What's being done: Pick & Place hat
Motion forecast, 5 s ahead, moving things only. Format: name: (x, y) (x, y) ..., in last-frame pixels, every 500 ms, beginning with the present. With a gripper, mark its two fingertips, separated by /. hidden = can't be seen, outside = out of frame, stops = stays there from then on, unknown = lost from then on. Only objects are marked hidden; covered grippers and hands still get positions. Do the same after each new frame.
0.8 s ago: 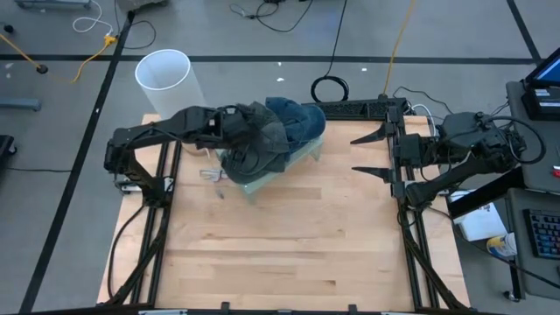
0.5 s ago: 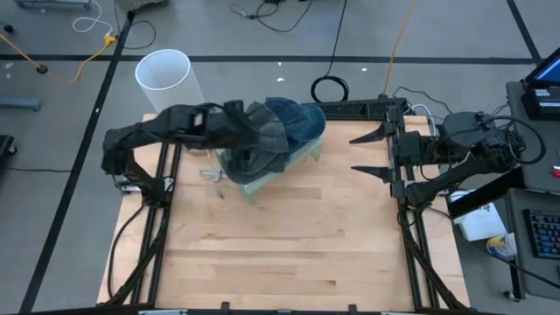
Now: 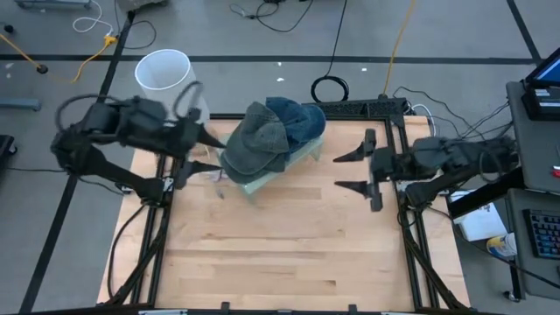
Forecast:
robot's left gripper: (228, 148)/(224, 169) (213, 170)/(208, 189) (219, 186)/(213, 205) (223, 200)/(217, 217) (223, 204)/(216, 221) (220, 203)/(214, 219) (218, 196)/(212, 213) (213, 192)/(207, 208) (214, 187)/(208, 204) stops
robot's right gripper: (335, 181)/(334, 160) (329, 201)/(327, 183) (335, 211)/(332, 195) (339, 213)/(336, 198) (343, 211)/(340, 196) (343, 206)/(342, 192) (349, 198)/(348, 184) stops

